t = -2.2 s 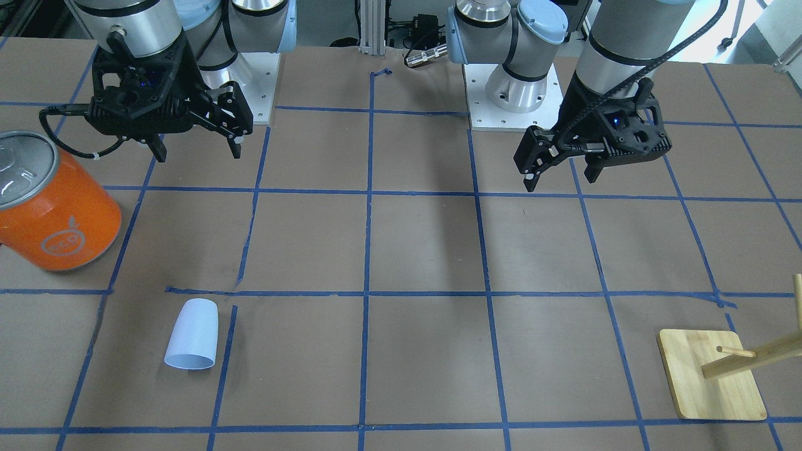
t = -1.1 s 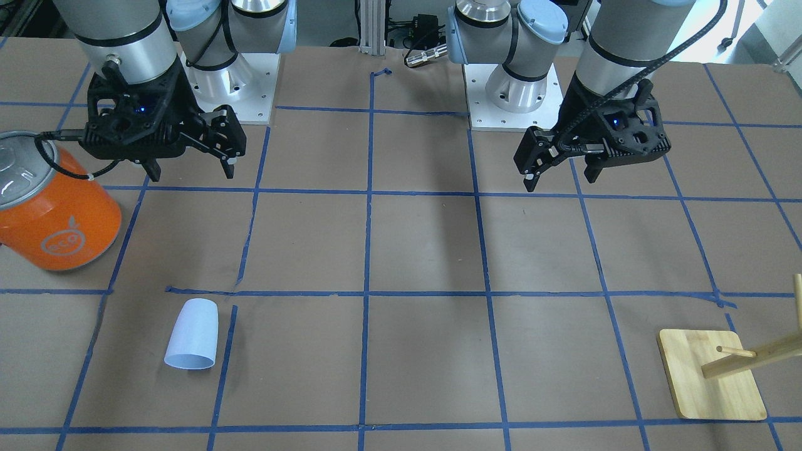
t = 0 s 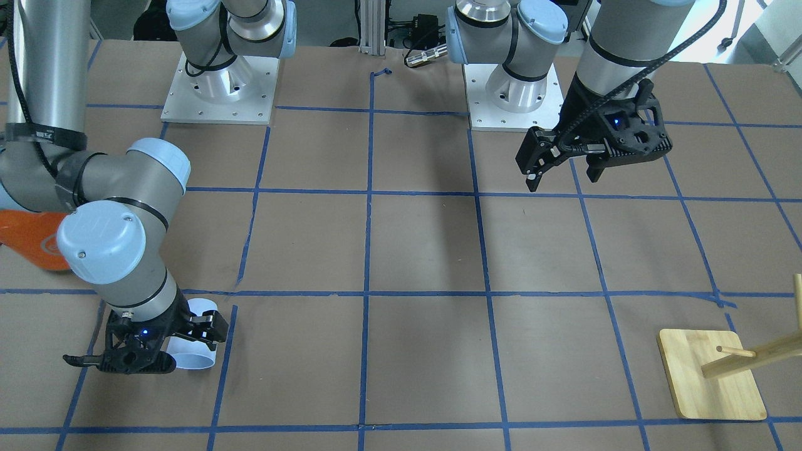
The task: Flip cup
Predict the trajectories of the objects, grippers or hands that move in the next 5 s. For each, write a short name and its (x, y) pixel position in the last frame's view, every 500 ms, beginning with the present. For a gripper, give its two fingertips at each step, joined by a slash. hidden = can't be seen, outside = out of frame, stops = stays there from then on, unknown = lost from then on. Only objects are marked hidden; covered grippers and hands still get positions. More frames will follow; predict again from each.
light blue cup: (192, 335) (192, 335) (192, 335) (192, 335) (205, 335) (257, 335) (311, 331) (370, 319) (379, 309) (385, 299) (388, 300)
robot's left gripper: (588, 178)/(533, 188) (588, 178)/(533, 187) (588, 179)/(533, 188) (588, 179)/(533, 188) (588, 179)/(533, 188) (588, 179)/(533, 188) (590, 179)/(535, 188) (604, 178)/(548, 190) (612, 180)/(557, 193) (616, 182)/(561, 195) (627, 181)/(572, 196)
robot's right gripper: (211, 344)/(156, 343) (217, 354)/(163, 355) (220, 354)/(167, 357) (217, 349)/(167, 353) (220, 350)/(174, 354) (253, 344)/(204, 355) (331, 326)/(290, 349) (396, 306)/(372, 339) (410, 287)/(403, 321) (404, 283)/(404, 317) (403, 283)/(404, 317)

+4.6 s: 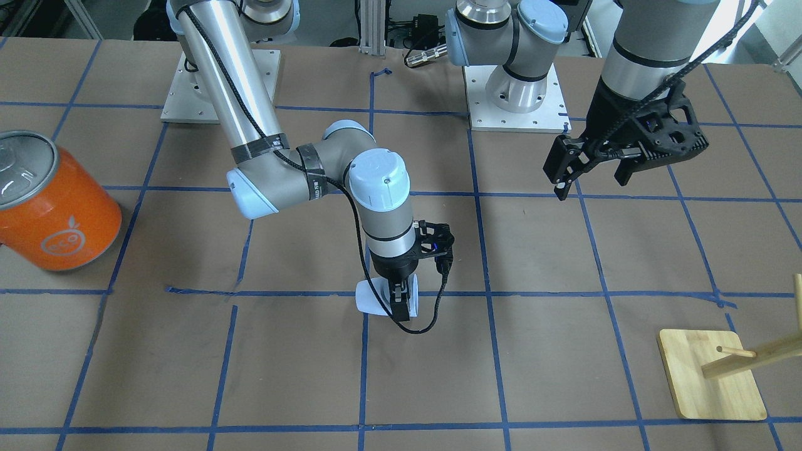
robot's left gripper: (617, 182)/(562, 196) (629, 181)/(575, 196) (637, 180)/(583, 196) (641, 179)/(587, 195) (634, 178)/(581, 194) (600, 211)/(550, 221) (536, 266)/(487, 264) (472, 300)/(426, 294) (439, 304)/(397, 298) (423, 299)/(383, 295) (404, 301)/(390, 300)
robot's right gripper: (404, 283)/(404, 317) (403, 283)/(404, 317) (403, 281)/(404, 320) (401, 280)/(401, 319) (377, 267)/(366, 310) (306, 247)/(269, 291) (238, 204)/(178, 239) (215, 183)/(145, 198) (211, 176)/(141, 184) (203, 176)/(132, 182) (202, 176)/(132, 181)

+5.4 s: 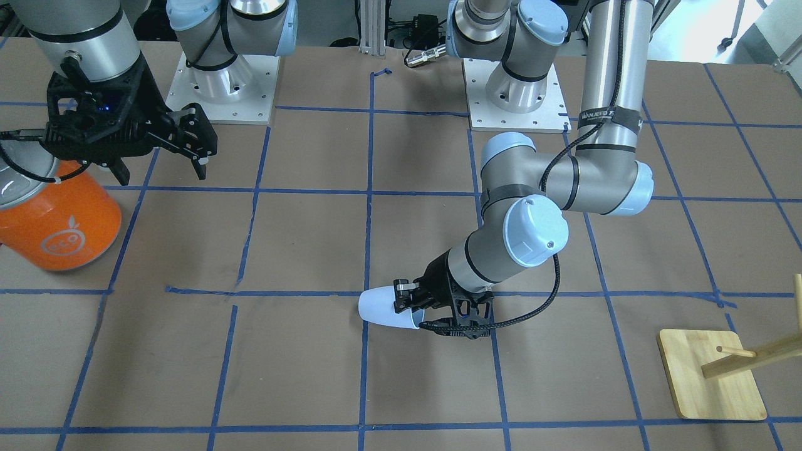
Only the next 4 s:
light blue cup: (390, 308) (457, 329) (520, 347) (541, 346) (562, 346) (559, 341) stops
robot's left gripper: (417, 314)/(408, 314) (437, 327)/(435, 328) (504, 345)/(501, 345) (550, 351)/(548, 351) (553, 347)/(550, 347) (564, 341)/(538, 344) (580, 299)/(526, 304) (577, 225)/(520, 227) (575, 187)/(518, 188)

